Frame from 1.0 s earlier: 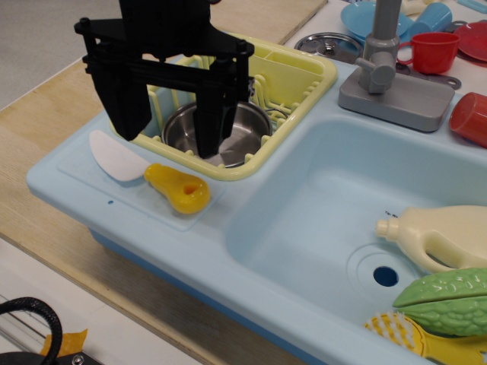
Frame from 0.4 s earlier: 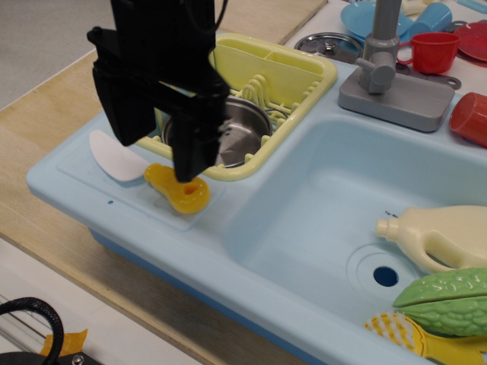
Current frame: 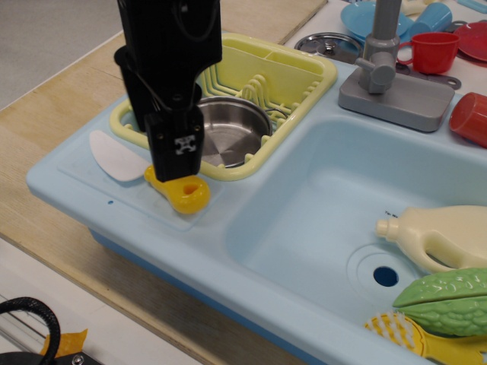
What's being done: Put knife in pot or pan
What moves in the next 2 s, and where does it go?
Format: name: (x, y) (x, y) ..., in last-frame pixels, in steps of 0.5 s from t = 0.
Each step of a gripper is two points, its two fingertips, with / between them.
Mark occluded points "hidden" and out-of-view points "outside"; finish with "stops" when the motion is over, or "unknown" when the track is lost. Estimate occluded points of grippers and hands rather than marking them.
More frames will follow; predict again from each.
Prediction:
toy knife with yellow handle: (151, 173) (146, 174) (140, 178) (147, 147) (167, 89)
black robot gripper: (151, 136)/(177, 178) (168, 150)/(165, 204) (189, 156)/(187, 188) (204, 125)/(204, 152) (223, 79)/(224, 100)

